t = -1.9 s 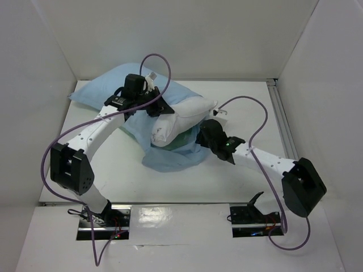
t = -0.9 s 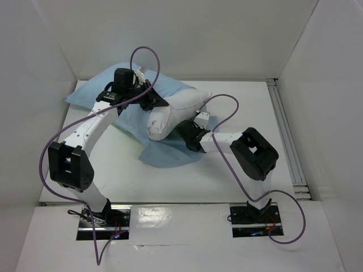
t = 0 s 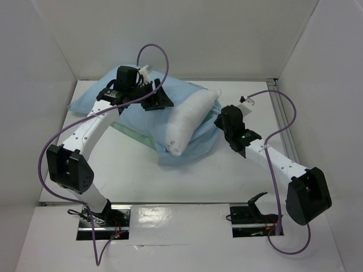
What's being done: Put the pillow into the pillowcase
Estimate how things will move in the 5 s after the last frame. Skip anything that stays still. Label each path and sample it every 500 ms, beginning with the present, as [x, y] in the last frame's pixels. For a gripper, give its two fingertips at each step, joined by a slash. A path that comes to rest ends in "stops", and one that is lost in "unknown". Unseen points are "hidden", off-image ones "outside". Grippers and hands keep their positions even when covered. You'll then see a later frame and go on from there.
white pillow: [149, 107] [165, 115] [167, 118] [169, 118] [169, 119] [168, 119] [166, 119] [165, 118] [163, 117] [162, 116] [158, 123]
blue and green pillowcase: [147, 111] [162, 118] [166, 121] [167, 122] [168, 123] [166, 123] [164, 121] [165, 121] [165, 121] [165, 122] [163, 130]
robot's left gripper: [164, 107]/[174, 104] [201, 90]/[214, 96] [212, 104]/[225, 114] [222, 103]/[233, 114] [219, 116]/[219, 116] [212, 119]/[212, 119] [213, 117]/[213, 117] [213, 121]/[213, 121] [209, 125]/[209, 125] [214, 123]/[214, 123] [211, 133]/[211, 133]
robot's right gripper: [220, 115]/[220, 115] [227, 117]/[227, 117] [236, 124]/[236, 124] [237, 123]/[237, 123] [241, 127]/[241, 127] [236, 112]/[236, 112] [232, 101]/[232, 101] [231, 98]/[231, 98] [222, 91]/[222, 91] [225, 97]/[225, 97] [229, 115]/[236, 119]

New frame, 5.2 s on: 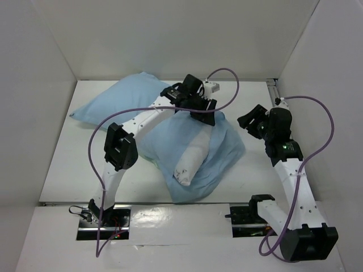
white pillow: [157, 126] [155, 126] [154, 125] [152, 120] [150, 115] [150, 114] [149, 111] [153, 111] [154, 112] hidden hidden
blue and green pillowcase: [162, 133] [161, 131] [159, 131] [156, 126] [155, 121] [155, 120] [153, 116] [156, 115] [161, 120] [167, 124] [170, 121]
robot's left gripper: [206, 121]/[214, 125] [181, 144]/[194, 155] [175, 160]/[189, 174] [186, 151]/[186, 151] [187, 142]/[187, 142] [187, 136]/[187, 136] [193, 127]/[193, 127] [198, 132]/[198, 132] [190, 113]/[199, 113] [136, 108]/[148, 103] [117, 134]/[129, 122]
robot's right gripper: [239, 118]/[248, 124] [233, 134]/[244, 141] [219, 146]/[234, 152] [206, 151]/[220, 155] [203, 141]/[216, 147] [207, 142]/[208, 142] [201, 138]/[201, 138] [195, 135]/[195, 135] [198, 134]/[198, 134] [191, 121]/[209, 119] [198, 168]/[214, 168]

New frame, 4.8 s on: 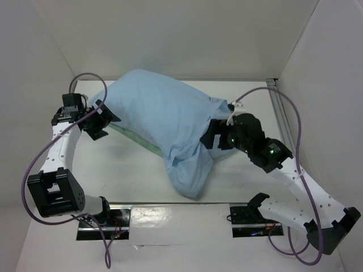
blue and green pillowcase: [168, 124] [174, 117] [179, 111] [184, 114] [186, 114] [187, 114] [187, 114] [182, 120] [173, 130] [172, 119] [172, 110]
robot's left gripper: [108, 133]/[120, 120] [133, 124]/[135, 122] [137, 110]/[137, 110] [107, 123]/[118, 112] [102, 153]/[109, 137] [109, 130]/[109, 130] [108, 126]/[108, 126] [83, 86]/[83, 86] [61, 81]/[61, 81] [84, 73]/[89, 60] [100, 89]/[112, 79]
robot's right gripper: [200, 139]/[219, 138] [190, 174]/[201, 174] [235, 131]/[235, 131] [253, 140]/[253, 140] [251, 142]/[251, 142] [257, 138]/[271, 153] [245, 151]/[255, 164] [273, 86]/[273, 86] [283, 84]/[283, 84] [246, 87]/[260, 98] [249, 81]/[266, 92]

